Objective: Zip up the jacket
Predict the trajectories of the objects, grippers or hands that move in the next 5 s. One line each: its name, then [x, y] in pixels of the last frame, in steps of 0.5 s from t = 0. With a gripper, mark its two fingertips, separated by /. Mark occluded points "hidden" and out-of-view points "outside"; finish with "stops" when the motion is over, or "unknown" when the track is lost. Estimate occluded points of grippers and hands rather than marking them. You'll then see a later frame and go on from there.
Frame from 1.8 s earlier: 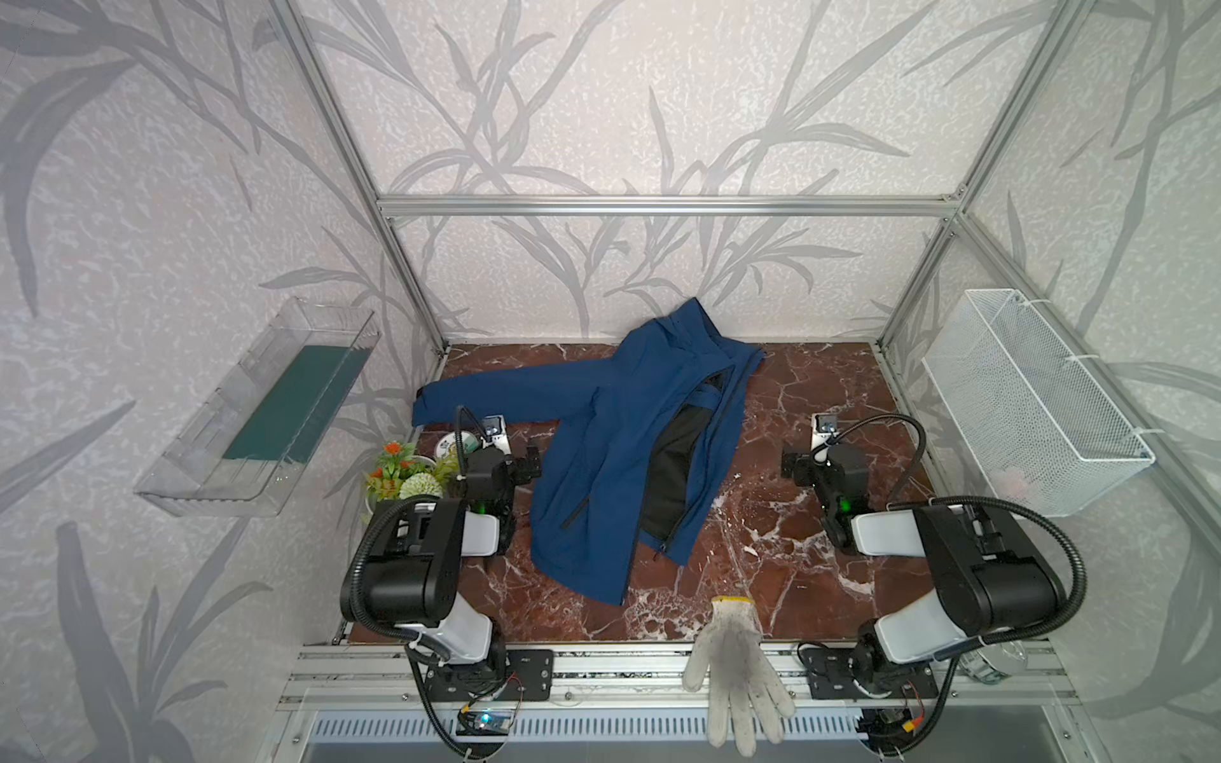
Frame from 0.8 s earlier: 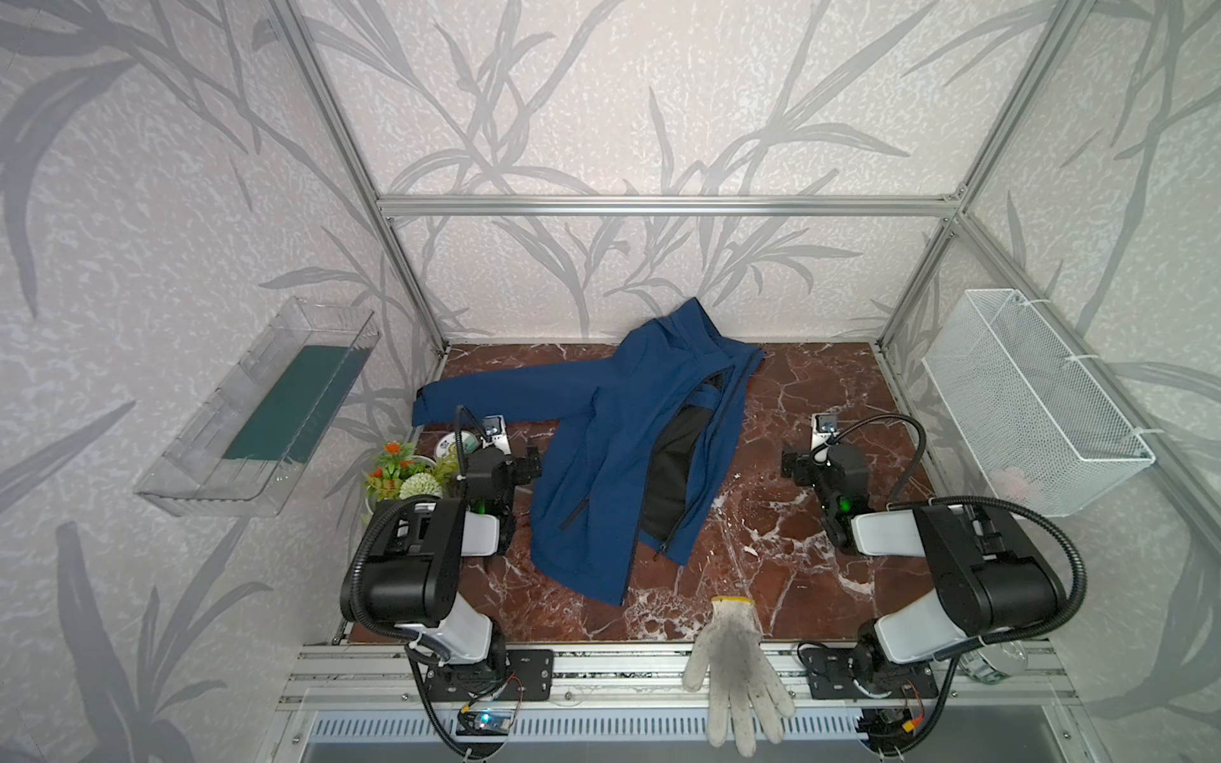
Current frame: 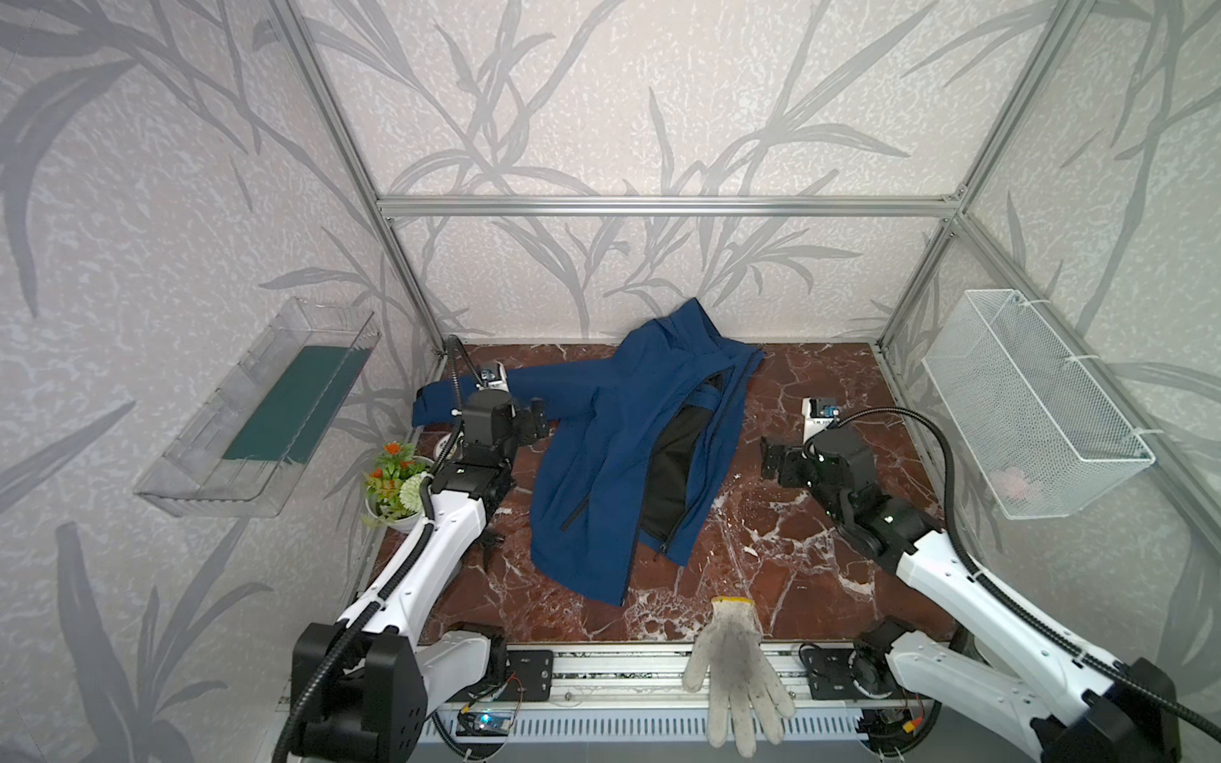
left gripper: [544, 408]/[483, 406] [576, 482]/[529, 476] [595, 525]/[557, 516] [599, 535]/[565, 527] [597, 531]/[570, 524] [596, 523]/[576, 517] [597, 517]/[584, 511] stops
right gripper: [763, 446]/[818, 446] [679, 519]/[718, 506] [643, 547]/[675, 531] [635, 552]/[667, 536] [623, 558]/[651, 539] [610, 561]/[636, 539] [603, 551]/[630, 534] [609, 545]/[625, 533] [615, 542]/[622, 534] stops

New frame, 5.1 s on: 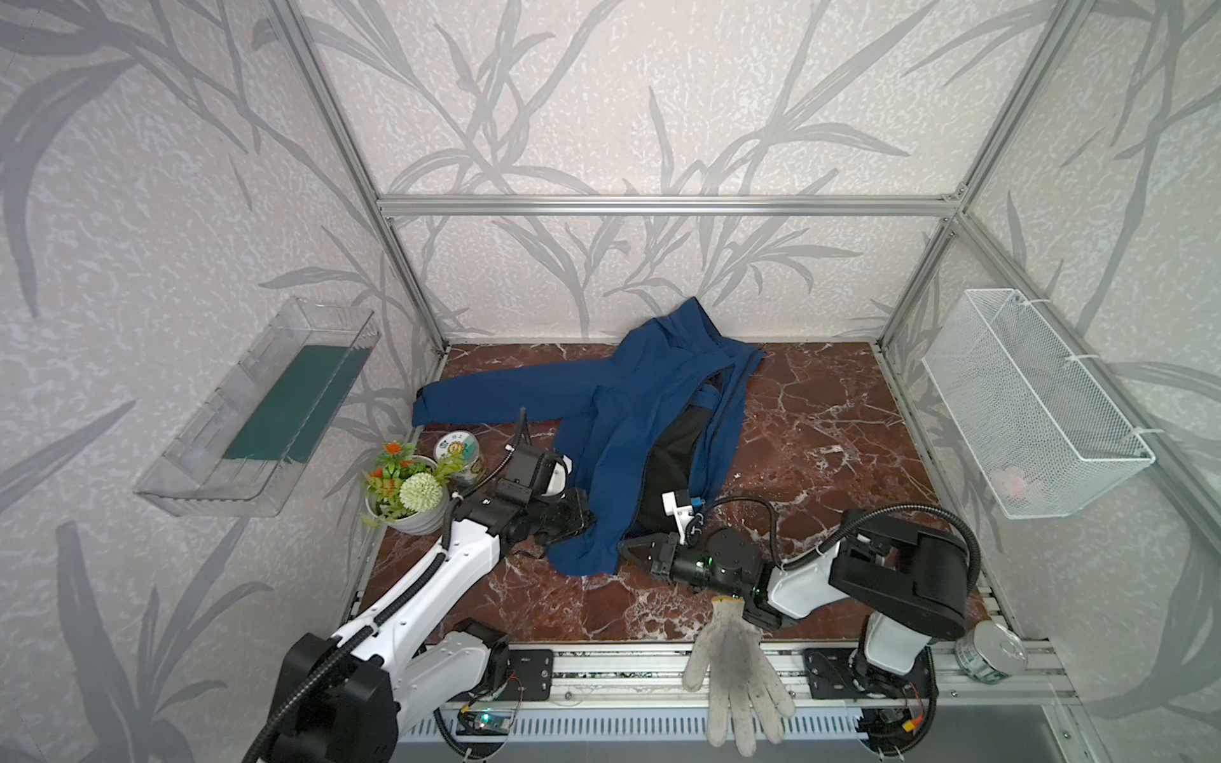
left gripper: [593, 519]/[584, 511] [596, 517]/[582, 505] [588, 527]/[569, 511] [583, 532]/[560, 514] [582, 531]/[559, 512] [582, 530]/[559, 511] [587, 521]/[566, 502] [579, 528]/[556, 512] stops
right gripper: [620, 546]/[624, 540] [610, 538]/[614, 533] [598, 525]/[602, 519] [591, 514]/[595, 508] [589, 509]/[593, 503] [595, 494]/[598, 488] [604, 499]/[608, 494] [612, 503]/[616, 498] [606, 493]/[610, 487] [595, 498]/[601, 490] [589, 502]/[597, 490]

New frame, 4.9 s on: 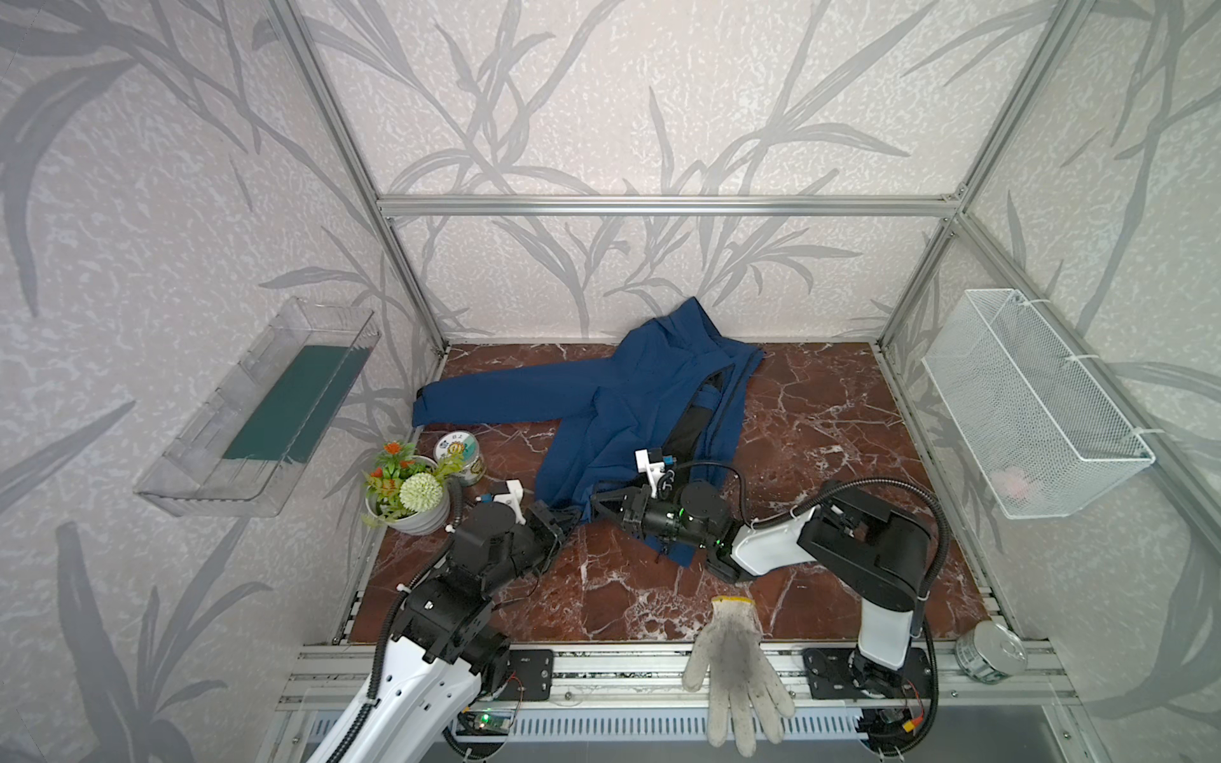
left gripper: [576, 519]/[553, 504] [576, 519]/[553, 504] [576, 519]/[555, 504] [575, 521]/[558, 508] [574, 523]/[568, 516] [574, 523]/[568, 517] [577, 521]/[571, 515] stops
right gripper: [589, 502]/[597, 490] [588, 502]/[595, 490] [581, 506]/[589, 494] [581, 507]/[589, 496] [585, 507]/[593, 496] [591, 507]/[598, 495] [632, 524]/[640, 505] [674, 549]/[686, 523] [663, 553]/[676, 530] [662, 554]/[673, 534] [663, 554]/[671, 540]

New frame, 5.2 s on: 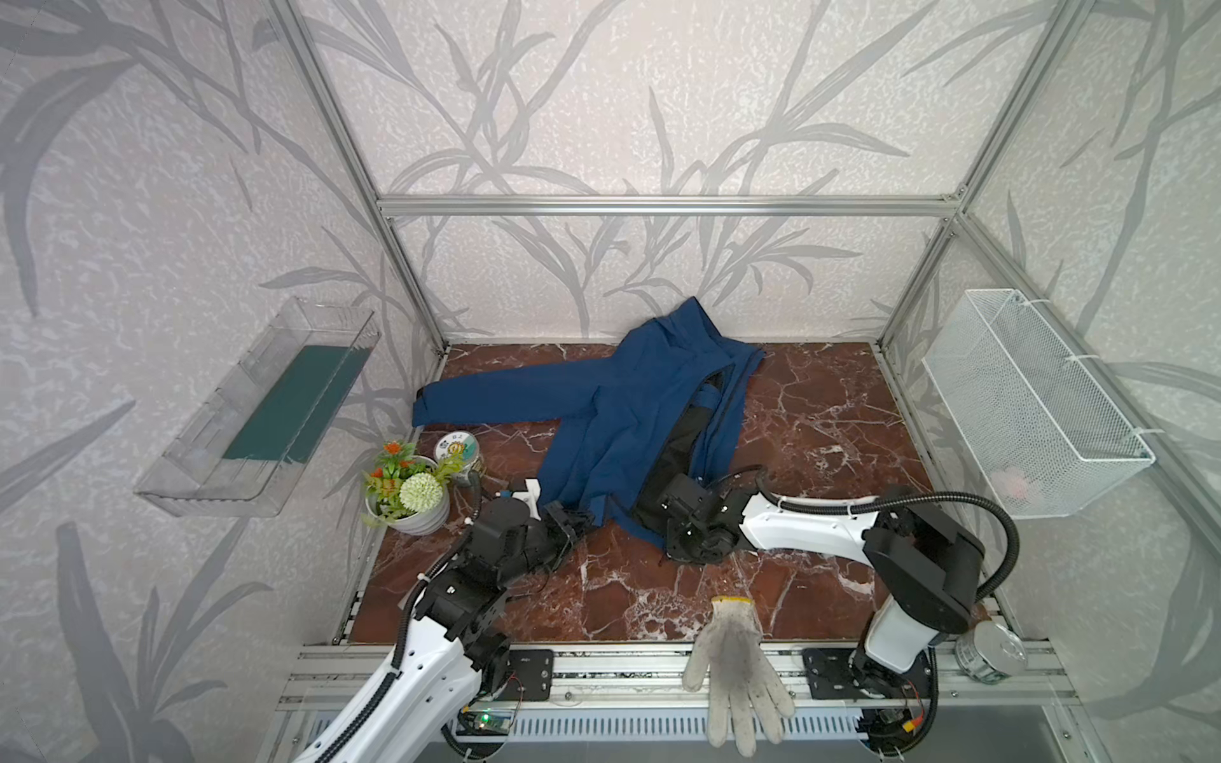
left gripper: [586, 521]/[580, 515] [589, 512]/[584, 506] [603, 474]/[598, 468] [633, 418]/[628, 412] [665, 399]/[661, 394] [673, 383]/[669, 378] [677, 364]/[673, 360] [682, 351]/[678, 347] stops
right gripper: [664, 553]/[670, 544] [681, 543]/[684, 535] [689, 507]/[692, 500] [685, 462]/[689, 457] [696, 442]/[700, 436] [701, 419]/[705, 414] [705, 397]/[709, 392] [705, 381]/[709, 377] [701, 378]/[705, 374] stops

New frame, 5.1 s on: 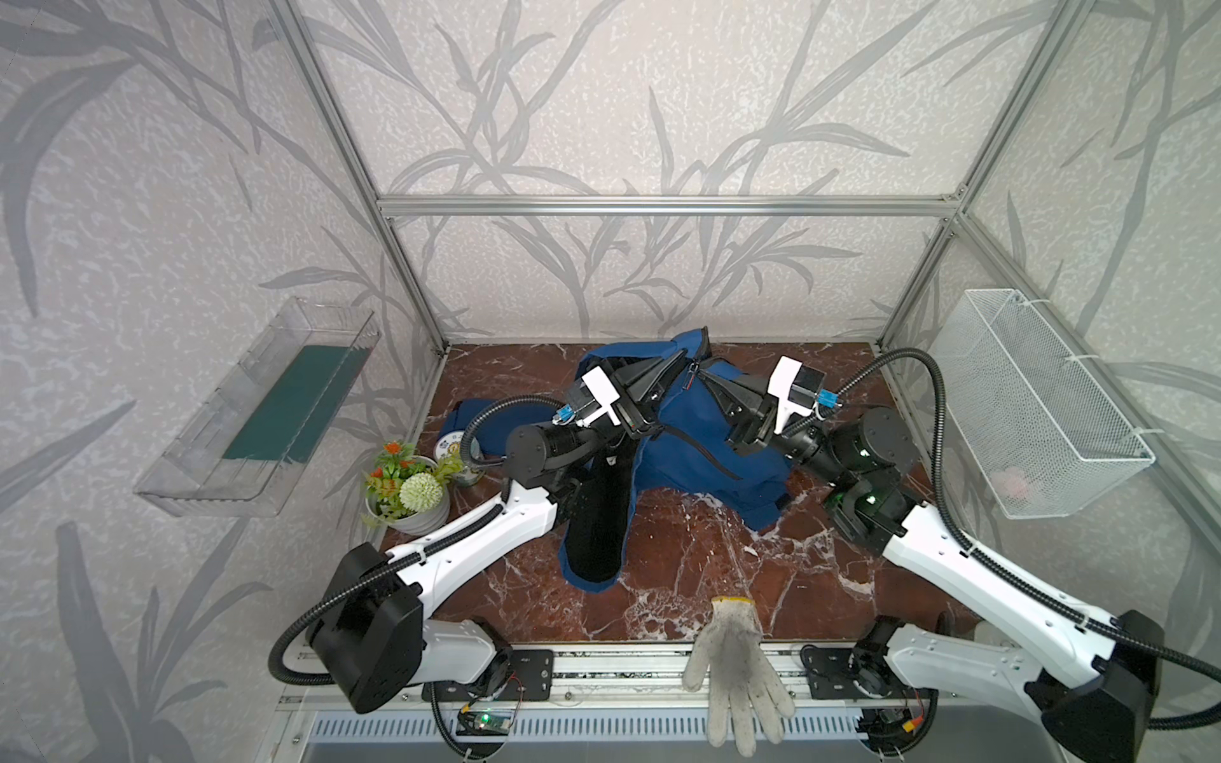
blue jacket: [635, 443] [635, 443] [635, 443] [638, 443] [642, 446] [645, 450] [649, 454] [654, 475] [661, 485] stops
left gripper: [687, 351]/[683, 347] [687, 352]/[683, 348] [687, 354]/[683, 350] [688, 356]/[684, 353] [688, 361]/[684, 358] [686, 369]/[683, 365] [685, 376]/[681, 372] [675, 438]/[672, 435] [664, 492]/[662, 488] [657, 500]/[655, 497] [649, 492]/[647, 488]
right gripper: [696, 374]/[700, 370] [699, 373]/[703, 369] [700, 370]/[704, 367] [702, 367]/[706, 363] [706, 366]/[710, 362] [706, 370]/[710, 366] [706, 374]/[710, 370] [697, 434]/[701, 429] [687, 488]/[691, 482] [688, 495]/[693, 487] [694, 483]/[700, 471]

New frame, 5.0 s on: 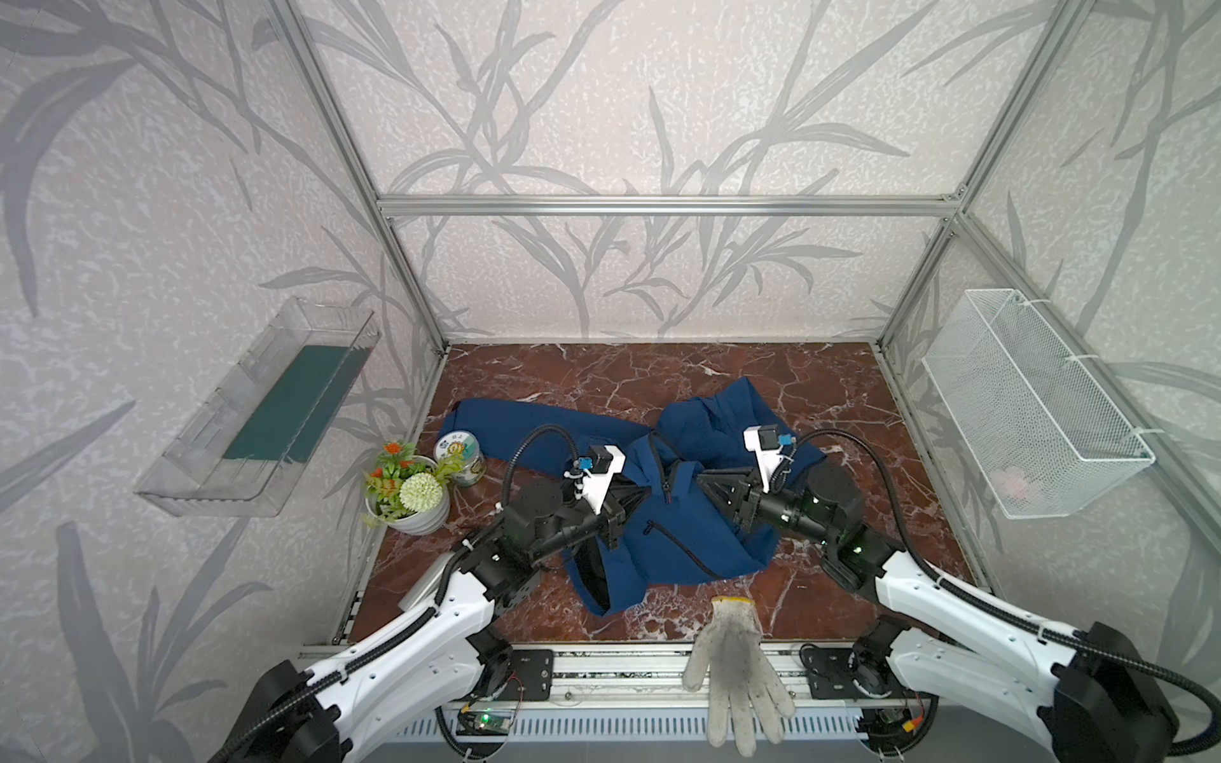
right gripper: [694, 483]/[700, 471] [701, 492]/[724, 486] [679, 496]/[720, 494] [661, 496]/[702, 493] [651, 496]/[681, 494] [645, 496]/[659, 494] [647, 496]/[654, 492] [651, 500]/[656, 496] [651, 498]/[656, 494] [654, 493]/[660, 489] [660, 488]/[666, 485]

